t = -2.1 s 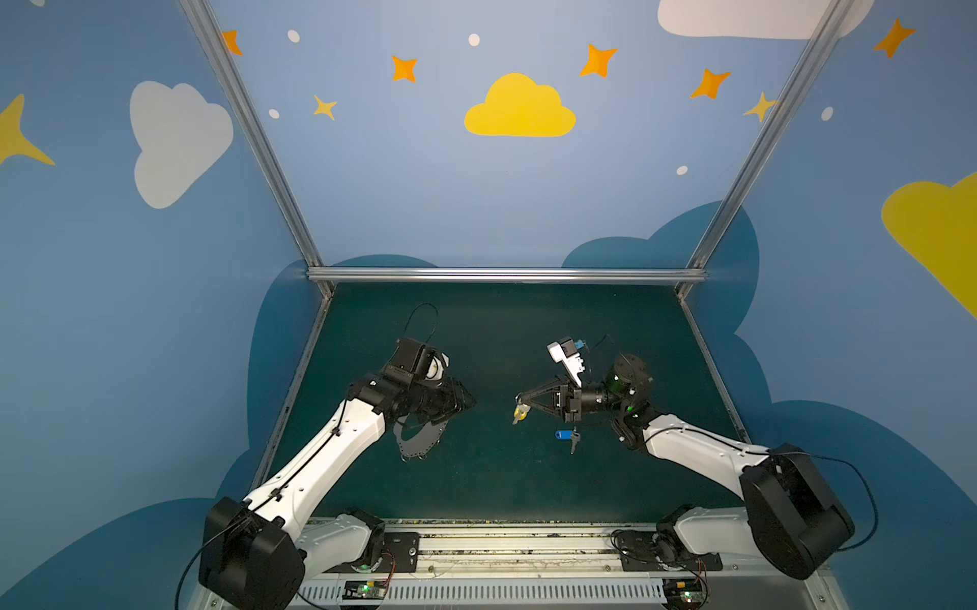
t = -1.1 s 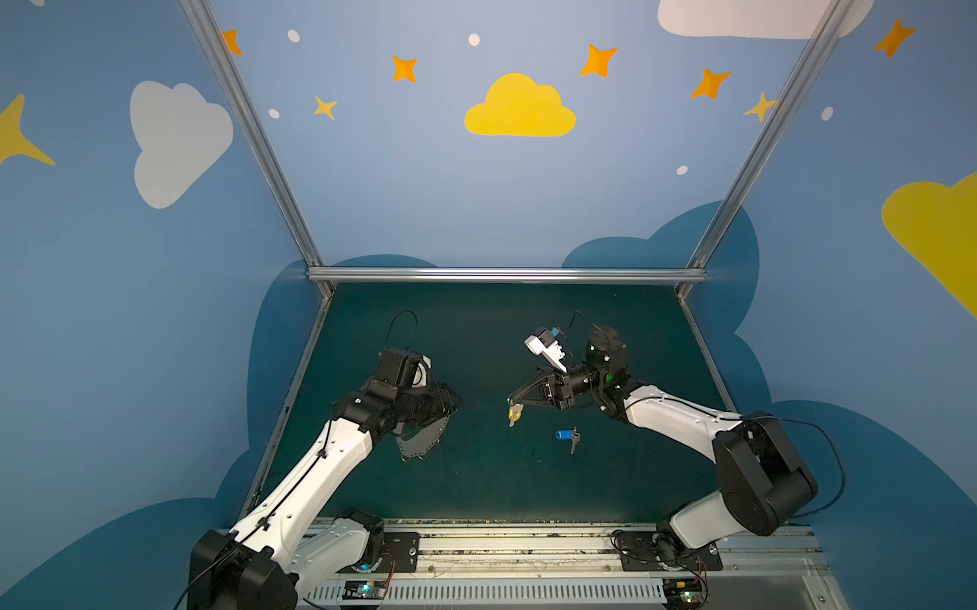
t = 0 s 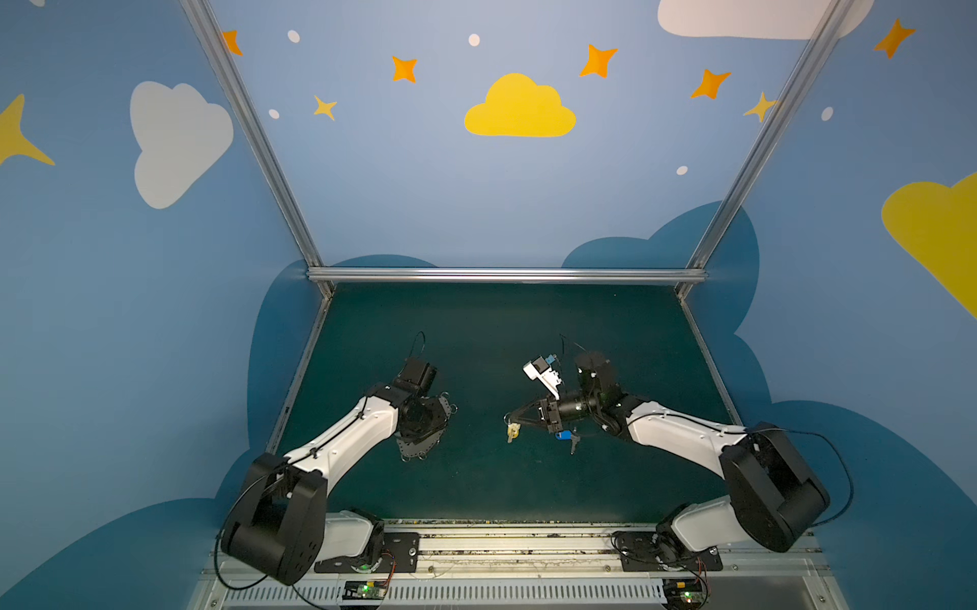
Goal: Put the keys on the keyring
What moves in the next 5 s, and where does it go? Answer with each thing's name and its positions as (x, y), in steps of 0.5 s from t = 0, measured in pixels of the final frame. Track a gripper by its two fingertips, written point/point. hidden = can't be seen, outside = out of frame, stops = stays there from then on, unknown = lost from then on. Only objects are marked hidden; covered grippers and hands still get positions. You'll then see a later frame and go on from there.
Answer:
key with yellow tag: (511, 430) (511, 435) (508, 439) (507, 442) (505, 444) (504, 447) (489, 442) (474, 443) (467, 444) stops
right gripper: (508, 419)/(508, 415) (507, 424)/(507, 419) (504, 430)/(504, 425) (502, 433)/(502, 428) (501, 435)/(501, 431) (499, 438)/(499, 433) (484, 434)/(483, 430) (470, 435)/(468, 430) (463, 435)/(462, 430) stops

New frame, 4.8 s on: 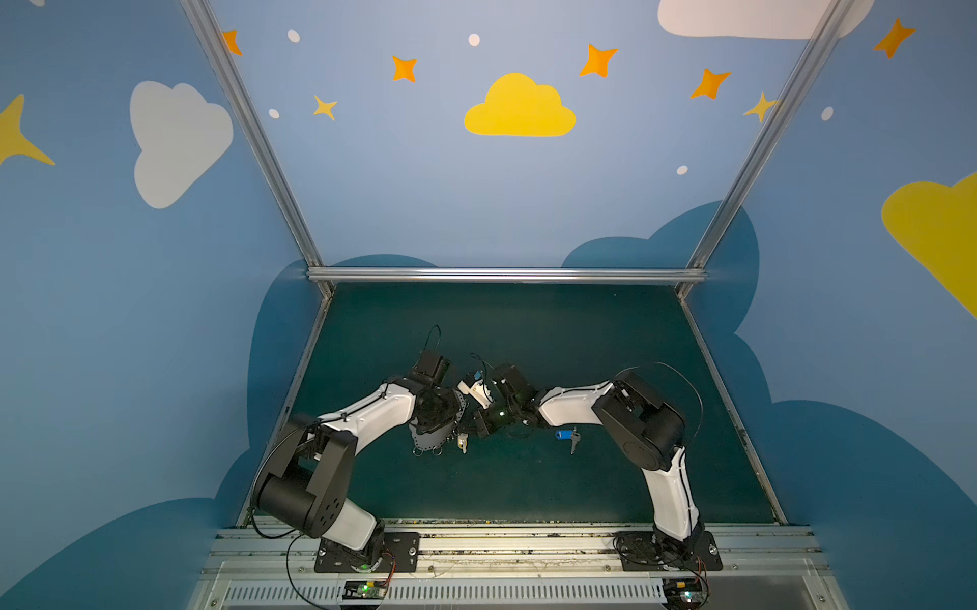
key with yellow tag: (463, 441) (467, 437) (471, 430) (472, 427) (470, 430) (476, 442) (474, 447) (472, 444) (472, 440) (476, 432) (483, 422)
right gripper: (461, 432)/(459, 427) (465, 426)/(464, 422) (469, 422)/(468, 417) (469, 419)/(468, 415) (467, 422)/(465, 418) (471, 434)/(470, 430) (468, 439)/(466, 434) (466, 436)/(464, 432) (468, 430)/(466, 426) (473, 423)/(471, 419) (480, 415)/(478, 410)

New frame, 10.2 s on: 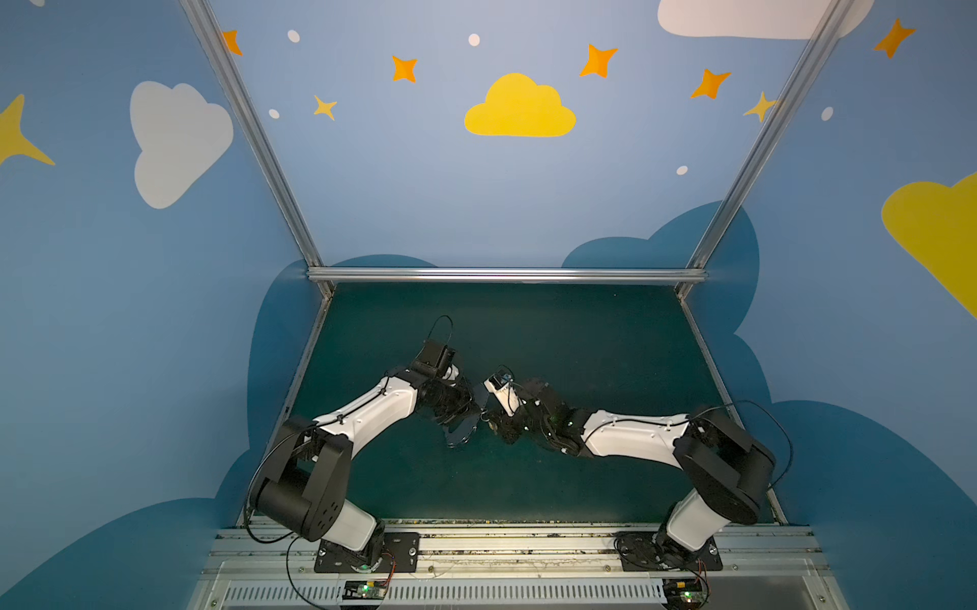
key with yellow tag: (492, 425) (495, 419) (499, 418) (507, 413) (517, 402) (518, 401) stops
left gripper: (475, 413)/(478, 410) (475, 414)/(478, 411) (471, 417)/(478, 411) (481, 407)/(488, 399) (503, 389)/(504, 380) (515, 387)/(515, 379) stops
right gripper: (485, 416)/(485, 412) (489, 411)/(490, 406) (493, 410)/(494, 405) (502, 403)/(503, 399) (515, 391)/(515, 387) (519, 389)/(519, 383) (522, 392)/(522, 383) (528, 398)/(530, 389) (524, 398)/(527, 388) (519, 400)/(523, 391) (515, 401)/(520, 392)

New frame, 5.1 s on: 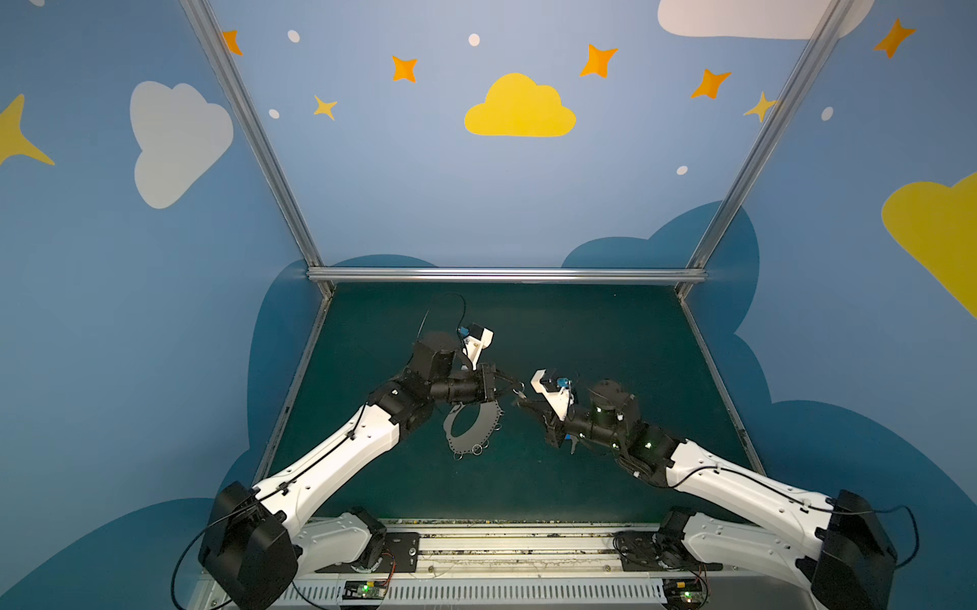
left gripper: (521, 384)/(521, 380) (518, 385)/(518, 380) (519, 383)/(519, 378) (520, 390)/(521, 385) (522, 397)/(523, 392) (518, 397)/(519, 393) (511, 389)/(511, 385) (509, 377)/(507, 373) stops
right gripper: (514, 401)/(519, 392) (513, 394)/(518, 385) (521, 387)/(525, 380) (518, 396)/(523, 389) (516, 405)/(521, 399) (524, 401)/(529, 394) (535, 386)/(540, 377) (517, 377)/(521, 366) (507, 376)/(510, 368) (511, 376)/(513, 370) (517, 389)/(517, 384)

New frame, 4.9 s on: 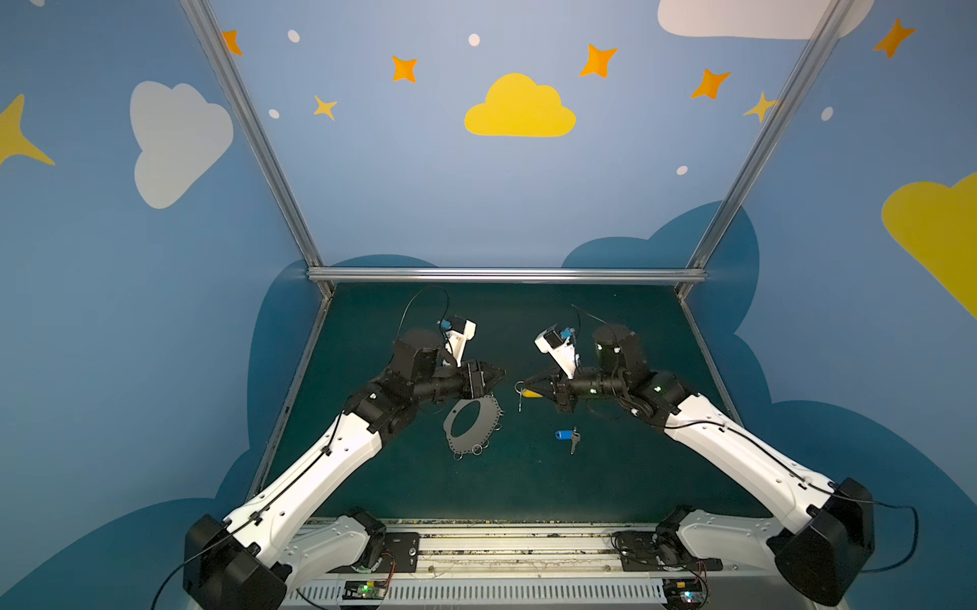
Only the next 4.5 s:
left gripper: (505, 378)/(504, 369) (518, 401)/(516, 390) (520, 403)/(520, 394) (521, 400)/(521, 393) (519, 389)/(518, 385) (519, 383)/(518, 378) (517, 379)/(515, 375) stops

